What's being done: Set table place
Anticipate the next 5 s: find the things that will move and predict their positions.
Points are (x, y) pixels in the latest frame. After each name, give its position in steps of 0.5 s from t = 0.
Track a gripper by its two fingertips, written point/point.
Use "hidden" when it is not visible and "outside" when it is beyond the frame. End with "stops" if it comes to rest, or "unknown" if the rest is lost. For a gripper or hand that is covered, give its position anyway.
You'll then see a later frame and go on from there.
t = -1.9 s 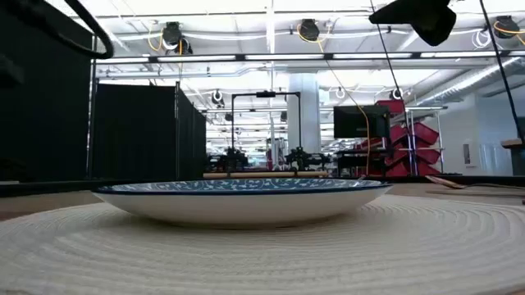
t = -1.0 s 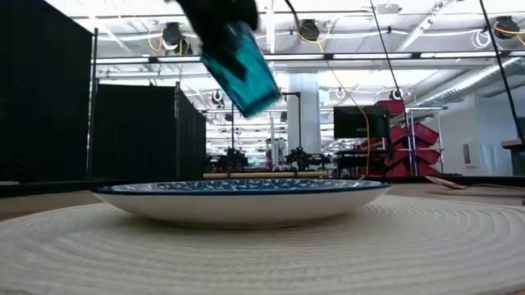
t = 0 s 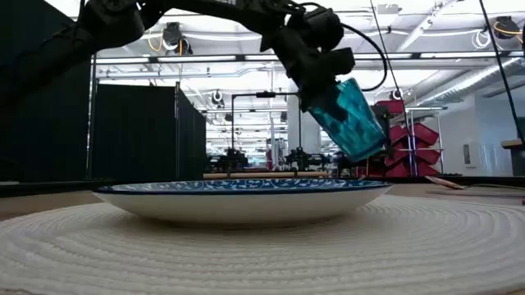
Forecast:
teal textured cup: (347, 120) (348, 146) (354, 152) stops
left gripper: (345, 120)/(340, 111) (346, 149)/(343, 136) (343, 150)/(351, 134) (309, 111)/(311, 98) (275, 71)/(272, 62) (240, 32)/(232, 26) (181, 51)/(214, 35) (175, 59)/(213, 18) (186, 61)/(225, 11) (190, 59)/(229, 5) (187, 54)/(223, 0)

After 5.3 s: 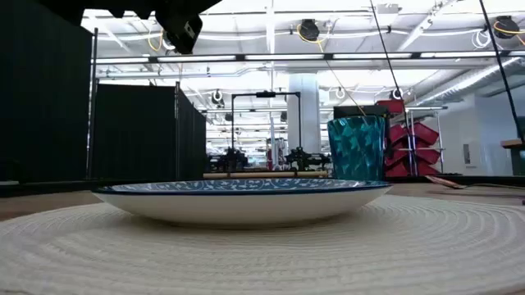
orange cloth napkin: hidden hidden hidden hidden hidden hidden hidden hidden hidden (489, 129) (426, 106)
left gripper: (186, 54)/(224, 0) (188, 57)/(228, 3) (189, 59)/(234, 6) (191, 53)/(242, 1) (191, 50)/(242, 1) (191, 48)/(243, 0) (191, 51)/(244, 1) (192, 50)/(244, 1) (199, 50)/(244, 0) (205, 51)/(244, 0) (170, 25)/(205, 0)
right gripper: outside outside outside outside outside outside outside outside outside (481, 54)/(489, 51) (401, 14)/(408, 12)

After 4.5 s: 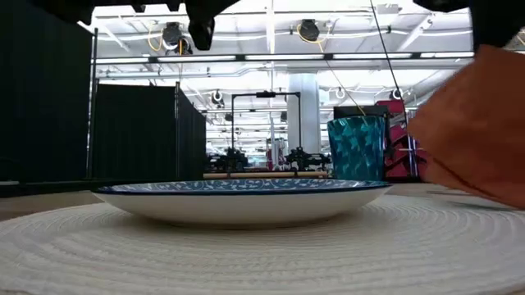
orange cloth napkin: (489, 129) (426, 106) (310, 96) (182, 88) (75, 92) (67, 138) (93, 166) (130, 175) stops
left gripper: (205, 51)/(244, 0) (170, 25)/(205, 0) outside outside outside outside outside outside outside (80, 62)/(130, 41) (108, 109)/(142, 94)
right gripper: (481, 54)/(489, 51) (401, 14)/(408, 12) (307, 9)/(313, 9) (210, 12)/(214, 14) (122, 20)/(127, 24) (99, 58)/(105, 61) (158, 134)/(166, 136) (188, 146)/(196, 149) outside outside outside

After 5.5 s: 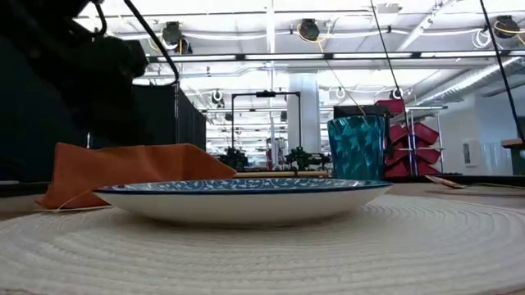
orange cloth napkin: (130, 175) (130, 175) (116, 158) (81, 138) (63, 149) (58, 172) (57, 170) (57, 170) (68, 185) (71, 188) (71, 188)
left gripper: (135, 156)/(154, 146) (151, 163)/(160, 157) (145, 132)/(151, 126) (104, 97)/(110, 92) (91, 127)/(97, 122) (103, 153)/(109, 146) (104, 129)/(112, 120) (75, 148)/(89, 140) (83, 171)/(97, 163) (91, 143)/(105, 138) (90, 106)/(113, 91)

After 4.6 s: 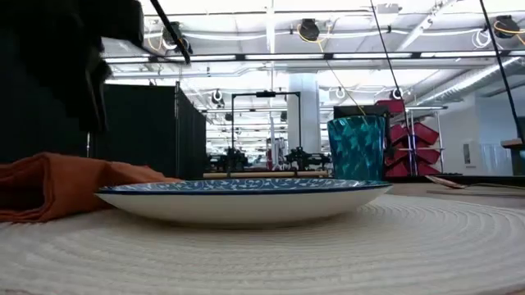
left gripper: (92, 134)/(107, 131) (89, 98)/(115, 81) (86, 63)/(123, 30) (80, 55)/(125, 19) (68, 89)/(118, 67) (56, 123)/(111, 115) (37, 122)/(94, 128) (40, 129)/(92, 138) (30, 141)/(84, 158) (29, 154)/(85, 167) (60, 155)/(110, 163)
right gripper: outside outside outside outside outside (409, 17)/(413, 34) (419, 20)/(424, 37) (425, 28)/(429, 43) stops

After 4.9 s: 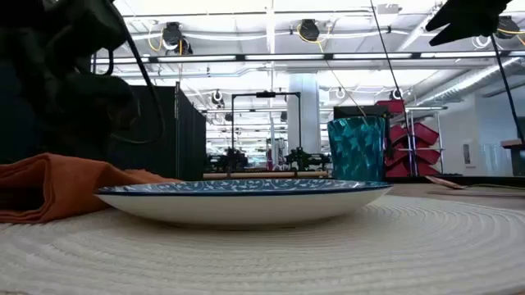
orange cloth napkin: (71, 188) (99, 162) (121, 143) (104, 150) (28, 144) (30, 127) (69, 138) (109, 149) (148, 161) (133, 173) (125, 180)
left gripper: (48, 166)/(105, 175) (107, 113)/(129, 115) (151, 75)/(144, 70) (116, 87)/(110, 82) (39, 69)/(33, 65) (60, 44)/(53, 39) (104, 61)/(97, 56) (152, 84)/(145, 79) (200, 107)/(193, 102) (159, 136)/(152, 132) (135, 153)/(128, 150)
right gripper: (425, 29)/(429, 44) (426, 30)/(430, 45) (427, 31)/(431, 45) (429, 33)/(433, 47) (430, 35)/(434, 49) stops

